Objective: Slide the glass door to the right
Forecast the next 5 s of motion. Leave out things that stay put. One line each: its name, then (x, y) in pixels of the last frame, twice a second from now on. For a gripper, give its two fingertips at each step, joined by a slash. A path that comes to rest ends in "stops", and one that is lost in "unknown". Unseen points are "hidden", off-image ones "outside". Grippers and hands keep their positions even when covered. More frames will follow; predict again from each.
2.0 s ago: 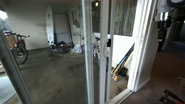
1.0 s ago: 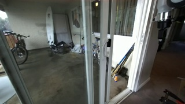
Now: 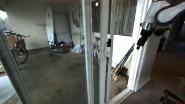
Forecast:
gripper: (142, 46)/(138, 49) (135, 46)/(131, 49) (130, 43)/(125, 46) (126, 46)/(121, 49) (126, 46)/(121, 49) (119, 46)/(114, 50) (113, 46)/(108, 50) (111, 47)/(105, 51) (109, 49)/(103, 53) stops

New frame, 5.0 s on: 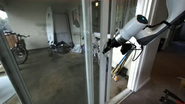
gripper: (109, 49)/(103, 53) (109, 49)/(103, 53) (109, 49)/(103, 53) (109, 49)/(103, 53) (108, 49)/(103, 53) (106, 48)/(101, 52) (106, 50)/(100, 55) (105, 49)/(99, 54) (106, 48)/(99, 53) (108, 45)/(100, 49) (108, 45)/(100, 49)

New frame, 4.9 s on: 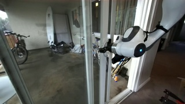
white-framed sliding glass door: (57, 51) (58, 51) (60, 51) (62, 51) (63, 50) (66, 50) (71, 49) (80, 49) (89, 48) (95, 48) (96, 48)
gripper: (108, 45)/(100, 49) (108, 46)/(101, 48) (112, 40)/(105, 41) (113, 41)/(106, 41) (116, 40)/(109, 40) (120, 41)/(114, 40) (126, 41)/(119, 40) (132, 40)/(126, 39) (137, 38)/(131, 37) (140, 37)/(134, 36) (139, 40)/(133, 38)

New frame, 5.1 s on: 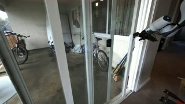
white-framed sliding glass door: (96, 48) (99, 48) (102, 48) (104, 48) (107, 47) (108, 47) (110, 47) (110, 47) (110, 47) (112, 47) (113, 47)
gripper: (139, 40)/(133, 38) (140, 41)/(134, 38) (142, 41)/(136, 38) (143, 40)/(138, 37) (145, 39)/(139, 36) (146, 39)/(141, 36) (147, 38)/(142, 35) (147, 38)/(142, 35) (147, 38)/(142, 34) (148, 38)/(143, 34) (148, 40)/(143, 36)

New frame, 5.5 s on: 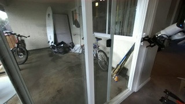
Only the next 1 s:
gripper: (146, 47)/(141, 42) (152, 48)/(147, 43) (152, 48)/(147, 43)

